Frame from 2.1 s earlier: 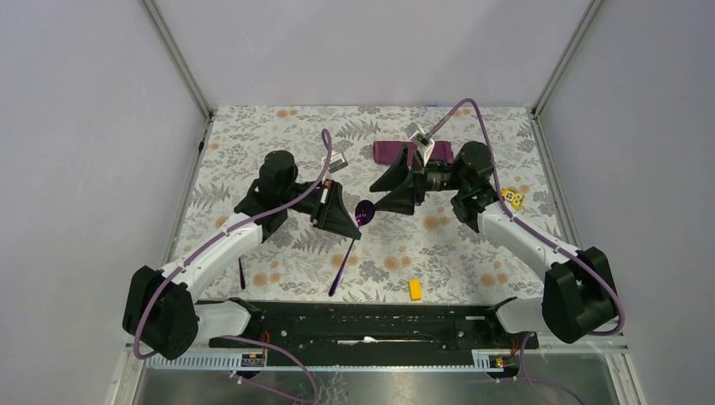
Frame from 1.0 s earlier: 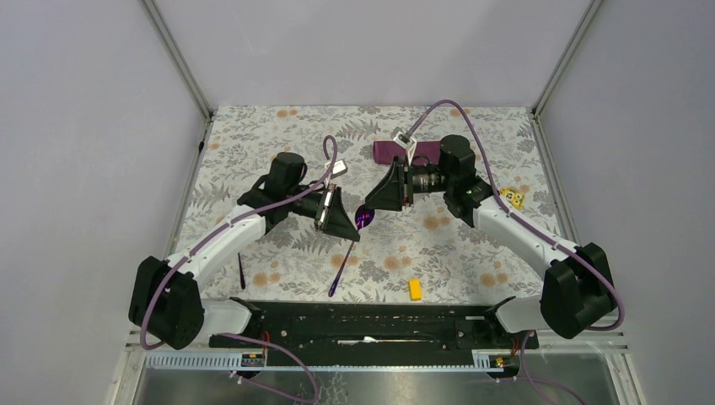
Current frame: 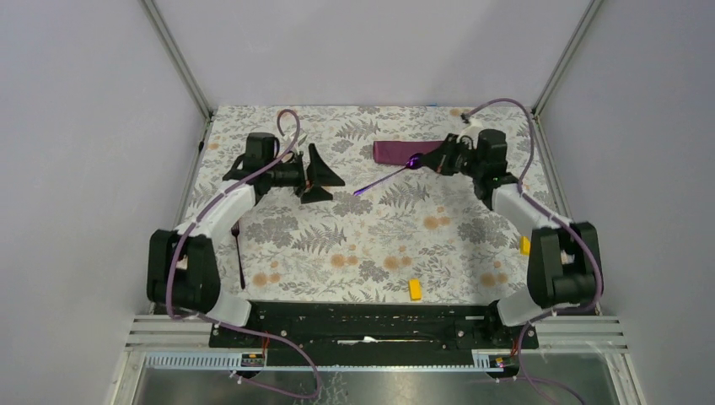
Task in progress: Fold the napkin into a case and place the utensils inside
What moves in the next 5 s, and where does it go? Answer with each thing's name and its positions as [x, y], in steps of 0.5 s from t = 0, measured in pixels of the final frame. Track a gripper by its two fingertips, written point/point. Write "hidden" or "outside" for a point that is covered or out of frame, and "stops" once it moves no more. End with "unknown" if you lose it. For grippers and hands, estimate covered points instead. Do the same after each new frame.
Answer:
purple metallic spoon: [390, 175] [439, 145] [453, 139] [445, 145] [443, 143] [437, 143] [424, 144] [415, 146] [411, 147] stops
robot's left gripper: [334, 196]/[346, 183] [374, 166]/[376, 164] [392, 148]/[392, 148] [380, 148]/[380, 148] [380, 150]/[380, 150] [381, 150]/[381, 150] [381, 150]/[381, 150] [382, 151]/[382, 151] [382, 151]/[382, 151] [381, 152]/[381, 152] [356, 148]/[366, 138]
robot's right gripper: [420, 159]/[420, 159] [477, 141]/[477, 141] [481, 138]/[481, 138] [472, 141]/[472, 141] [474, 139]/[474, 139] [469, 140]/[469, 140] [447, 138]/[447, 138] [438, 140]/[438, 140] [436, 143]/[436, 143] [435, 142]/[440, 146] [446, 125]/[461, 131]

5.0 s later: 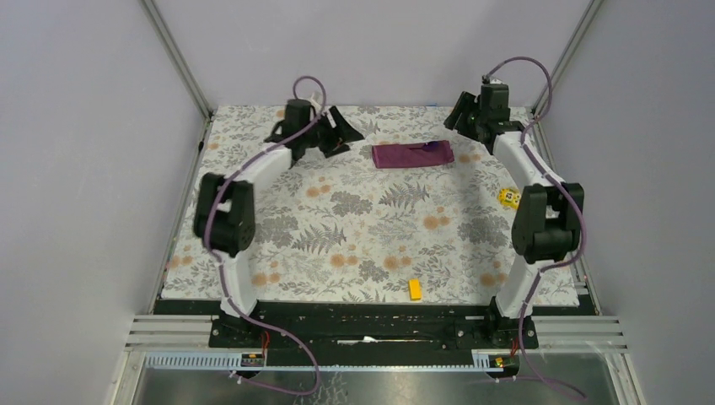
dark purple fork: hidden [239, 255] [239, 255] [248, 253] [315, 230] [349, 228] [357, 242] [360, 247] [360, 247] [353, 229] [379, 201]
robot's left gripper: [349, 147]/[362, 137] [224, 235]/[250, 216] [231, 253]/[245, 244] [247, 247]/[247, 247] [320, 210]/[320, 210] [363, 230]/[363, 230] [364, 239]/[364, 239] [368, 240]/[368, 240] [369, 239]/[369, 239] [366, 225]/[361, 226] [339, 162]/[343, 156]
robot's right gripper: [444, 123]/[459, 130] [382, 157]/[396, 158] [384, 147]/[398, 145] [384, 152]/[399, 149] [370, 167]/[382, 158] [370, 191]/[373, 172] [373, 210]/[367, 188] [371, 205]/[367, 196] [371, 207]/[367, 199] [365, 196]/[365, 196] [444, 138]/[444, 138]

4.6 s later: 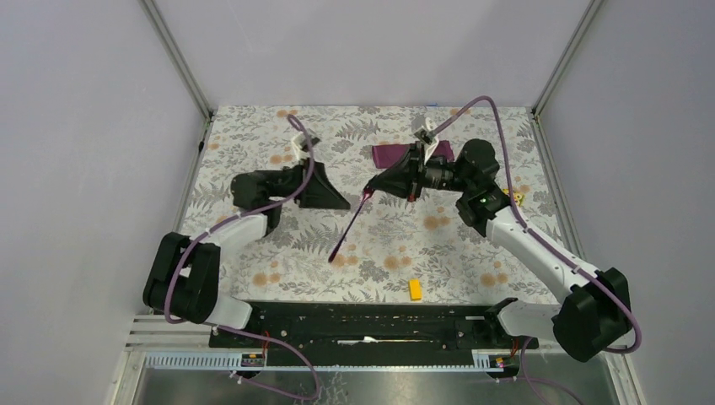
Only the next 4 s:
dark purple fork: [351, 223] [390, 193] [428, 163] [449, 145] [437, 148] [424, 152] [415, 154] stops
robot's left gripper: [351, 204]/[346, 203] [347, 161]/[353, 155] [381, 169]/[387, 164] [387, 157]/[387, 157] [381, 163]/[381, 163] [382, 163]/[382, 163] [382, 163]/[382, 163] [380, 165]/[380, 165] [367, 160]/[369, 159]
robot's right gripper: [369, 182]/[369, 182] [459, 138]/[459, 138] [486, 134]/[486, 134] [478, 138]/[478, 138] [467, 138]/[467, 138] [442, 144]/[442, 144] [434, 151]/[434, 151] [428, 153]/[432, 156] [441, 148]/[454, 155]

